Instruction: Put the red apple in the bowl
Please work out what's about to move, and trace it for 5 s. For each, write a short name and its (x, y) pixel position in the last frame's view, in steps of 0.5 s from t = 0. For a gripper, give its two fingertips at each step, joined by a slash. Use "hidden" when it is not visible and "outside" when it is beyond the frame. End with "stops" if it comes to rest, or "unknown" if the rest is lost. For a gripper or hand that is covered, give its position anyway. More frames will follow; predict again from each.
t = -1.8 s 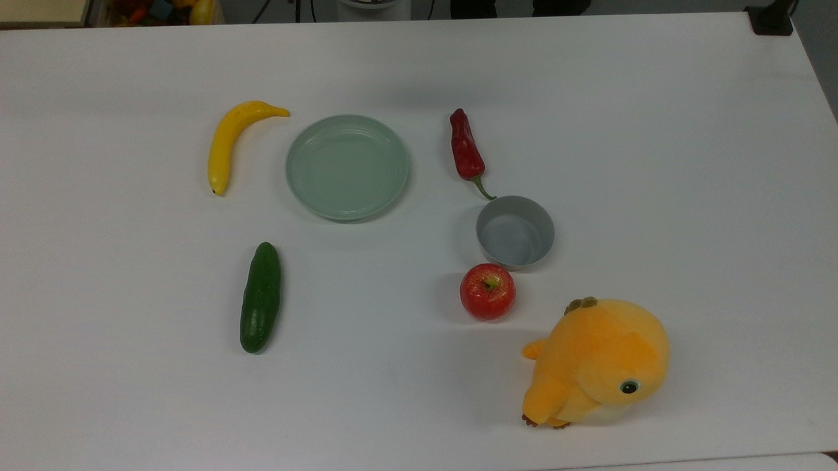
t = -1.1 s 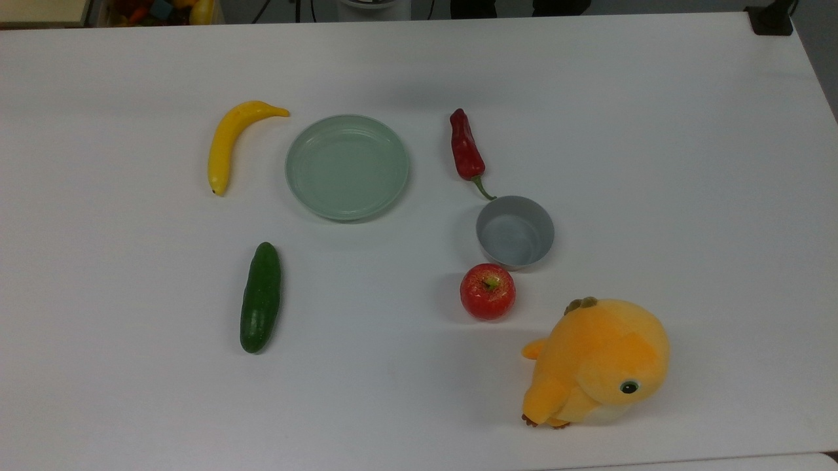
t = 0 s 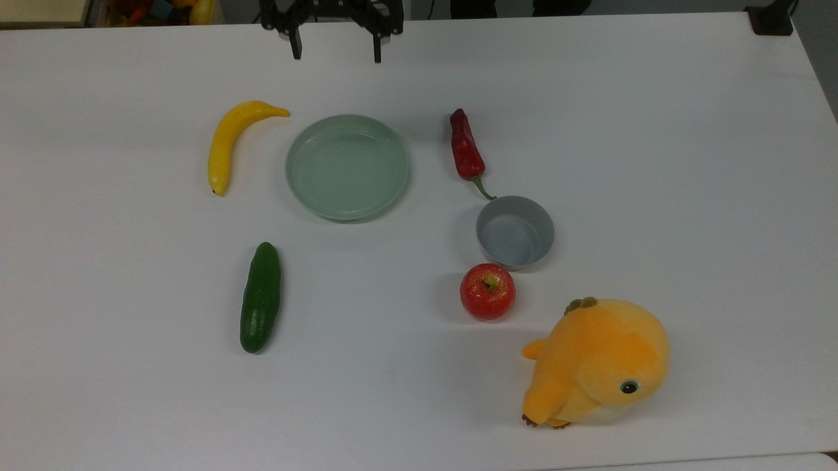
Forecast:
red apple: (487, 292) (487, 292) (487, 292) (487, 292) (487, 292) (487, 292) (486, 292) (486, 292) (486, 294) (480, 275) (477, 208)
black robot gripper: (297, 59)/(378, 62) (315, 131)/(394, 135) (358, 190)/(435, 195) (406, 235)/(480, 238) (430, 268)/(502, 268) (442, 284)/(512, 283) (450, 294)/(517, 292) (457, 298)/(516, 296) (460, 300)/(516, 297) (451, 281)/(511, 280) (444, 213)/(510, 213)

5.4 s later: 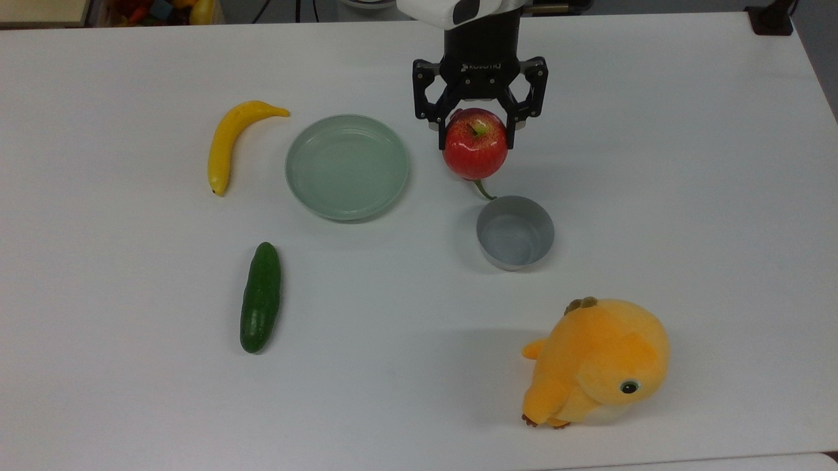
red apple: (475, 144) (498, 148) (514, 179) (524, 202) (522, 216) (519, 222) stops
black robot gripper: (441, 148)/(511, 148) (469, 155)/(532, 150) (486, 187)/(545, 180) (497, 210)/(553, 202) (496, 224)/(551, 215) (492, 226)/(551, 216) (478, 200)/(545, 191) (458, 155)/(532, 148) (386, 49)/(465, 56) (334, 23)/(413, 33) (339, 39)/(418, 36)

